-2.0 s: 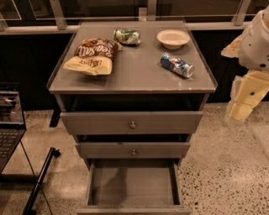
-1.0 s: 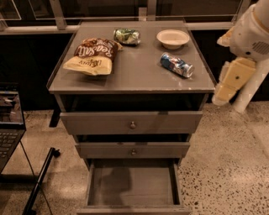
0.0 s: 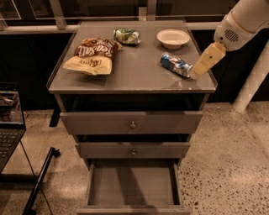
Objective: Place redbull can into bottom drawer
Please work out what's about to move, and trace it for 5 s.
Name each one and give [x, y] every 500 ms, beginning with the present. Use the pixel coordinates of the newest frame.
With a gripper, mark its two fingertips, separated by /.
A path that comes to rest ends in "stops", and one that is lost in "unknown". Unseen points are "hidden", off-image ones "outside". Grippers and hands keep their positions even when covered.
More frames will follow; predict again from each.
robot gripper with yellow fingers: [192, 76]/[195, 69] [191, 77]/[195, 70] [183, 77]/[188, 69] [168, 77]/[175, 68] [156, 77]/[164, 66] [156, 77]/[164, 66] [156, 74]/[165, 63] [161, 73]/[170, 62] [165, 75]/[175, 62] [166, 78]/[177, 62] [168, 75]/[176, 63]

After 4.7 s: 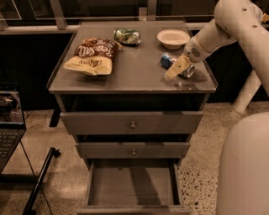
blue and silver Red Bull can: [177, 65] [175, 66] [174, 67] [174, 66] [177, 65] [185, 66] [189, 77] [190, 86] [190, 98] [190, 119] [188, 139]
robot gripper with yellow fingers: [167, 78]/[177, 62] [169, 74]/[175, 63] [170, 73]/[175, 64] [169, 72]/[174, 63] [173, 72]/[178, 62] [181, 74]/[185, 62] [185, 85]/[189, 71] [186, 94]/[191, 79] [186, 106]/[191, 92] [186, 127]/[191, 113] [184, 145]/[189, 133]

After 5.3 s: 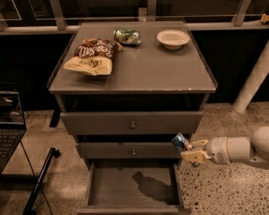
blue and silver Red Bull can: [186, 150] [184, 157] [182, 164] [173, 173] [166, 181] [163, 182] [162, 181] [162, 178] [163, 178] [163, 180] [162, 181]
robot gripper with yellow fingers: [182, 155]/[187, 145] [180, 163]/[186, 153] [178, 170]/[184, 161] [170, 178]/[175, 170] [163, 184]/[168, 177] [159, 185]/[164, 179] [158, 184]/[163, 178] [158, 181]/[163, 176] stops

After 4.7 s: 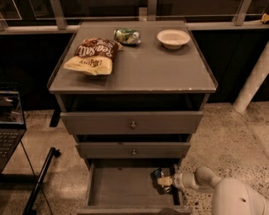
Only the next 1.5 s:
blue and silver Red Bull can: [163, 181] [162, 181] [157, 185] [151, 189]
robot gripper with yellow fingers: [158, 181]/[163, 178] [157, 182]/[163, 177] [155, 182]/[160, 176] [153, 183]/[157, 175]

